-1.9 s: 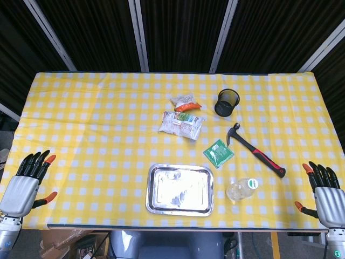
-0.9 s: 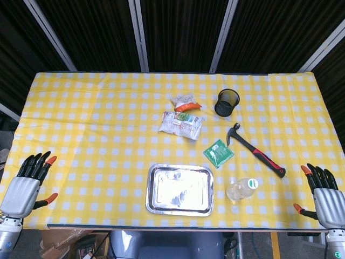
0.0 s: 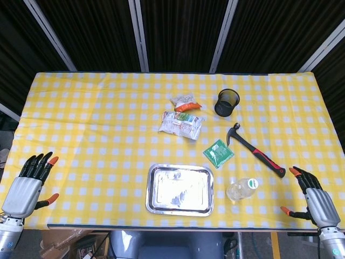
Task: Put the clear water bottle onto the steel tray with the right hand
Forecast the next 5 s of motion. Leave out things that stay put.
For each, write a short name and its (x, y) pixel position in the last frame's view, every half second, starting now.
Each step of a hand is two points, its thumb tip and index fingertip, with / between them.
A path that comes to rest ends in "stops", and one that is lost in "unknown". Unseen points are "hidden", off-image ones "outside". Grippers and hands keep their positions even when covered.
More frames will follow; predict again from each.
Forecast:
clear water bottle: (241, 189) (241, 189) (239, 189) (247, 187) (238, 184) (220, 181) (226, 171) (237, 151) (229, 163) (226, 172) (246, 153)
left hand: (59, 194)/(58, 157) (58, 194)/(57, 156) (59, 194)/(60, 157) (59, 194)/(60, 157) (58, 194)/(58, 157) (58, 194)/(57, 156) (56, 193)/(55, 155) (54, 193)/(52, 155) stops
right hand: (281, 207)/(289, 168) (247, 218)/(249, 180) (232, 204)/(231, 176) (235, 193)/(237, 181) (225, 191)/(226, 178) (209, 190)/(210, 176) (212, 180)/(214, 165) (220, 162)/(223, 144) (215, 174)/(216, 159) (213, 183)/(214, 169) (228, 163)/(230, 145)

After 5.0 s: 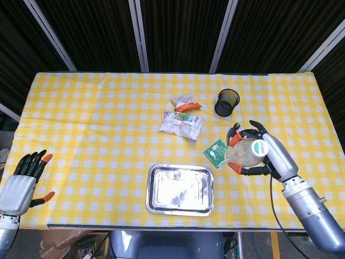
clear water bottle: (246, 153) (246, 166) (236, 180) (281, 178) (256, 178) (217, 179) (259, 178) (253, 181) (218, 185) (191, 186) (194, 188)
right hand: (228, 163)/(230, 145) (230, 176)/(230, 160) (224, 188)/(224, 175) (266, 184)/(267, 171) (241, 186)/(242, 172) (204, 188)/(205, 174) (246, 185)/(248, 172) (239, 189)/(240, 176) (206, 194)/(206, 181) (181, 194)/(181, 181) (184, 194)/(183, 182)

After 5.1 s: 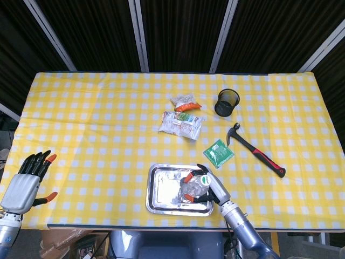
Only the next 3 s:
clear water bottle: (195, 188) (199, 190) (199, 193) (195, 197) stops
right hand: (185, 195)/(184, 182) (189, 197)/(189, 184) (189, 200)/(189, 187) (185, 210)/(182, 182) (197, 209)/(193, 176) (245, 222)/(236, 188) (266, 201)/(262, 169)

